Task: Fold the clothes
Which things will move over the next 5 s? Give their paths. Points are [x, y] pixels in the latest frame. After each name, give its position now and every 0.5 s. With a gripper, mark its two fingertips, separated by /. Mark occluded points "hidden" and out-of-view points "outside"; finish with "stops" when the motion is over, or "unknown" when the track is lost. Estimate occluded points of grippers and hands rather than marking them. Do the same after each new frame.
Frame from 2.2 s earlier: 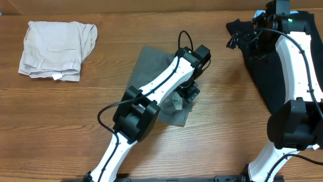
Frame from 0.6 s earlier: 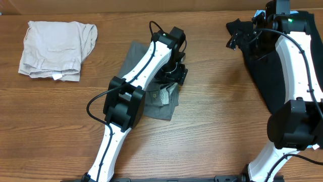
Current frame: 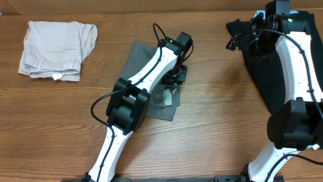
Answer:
grey folded shorts: [149, 81] [149, 81] [149, 81] [149, 81] [147, 81] [145, 81] [140, 73] [133, 63] [109, 42] [60, 29] [28, 35]
robot's left gripper: [171, 82]/[178, 83] [170, 81]/[184, 84] [169, 82]/[184, 85] [169, 82]/[183, 85] [169, 82]/[180, 84] [161, 83]/[175, 87] [165, 84]/[166, 84] [154, 73]/[155, 73] [112, 27]/[113, 27] [55, 1]/[57, 1] [1, 17]/[3, 17]

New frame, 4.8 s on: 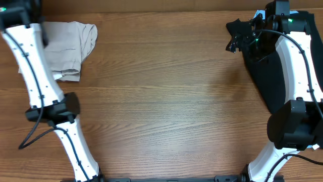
grey folded shorts: [27, 29] [29, 41] [42, 45] [48, 51] [51, 51] stops
robot's left gripper: [16, 0]/[18, 1] [22, 28]/[23, 28] [49, 32]/[52, 31] [76, 25]/[97, 21] [65, 1]/outside stops
robot's right gripper: [226, 49]/[248, 57] [227, 49]/[248, 57] [227, 49]/[248, 58] [227, 49]/[248, 57] [237, 31]/[262, 39] [261, 26]/[294, 30] [260, 20]/[294, 23] [253, 50]/[286, 48] [236, 85]/[266, 82] [231, 99]/[258, 97] [227, 103]/[253, 101]

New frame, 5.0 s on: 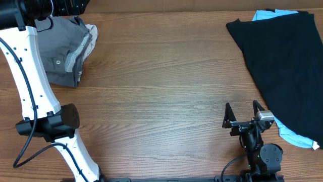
robot's left gripper: outside outside [63, 5]/[89, 2] [73, 24]/[98, 21] [87, 64]/[113, 66] [93, 99]/[119, 103] [93, 104]/[119, 108] [89, 105]/[116, 109] stops

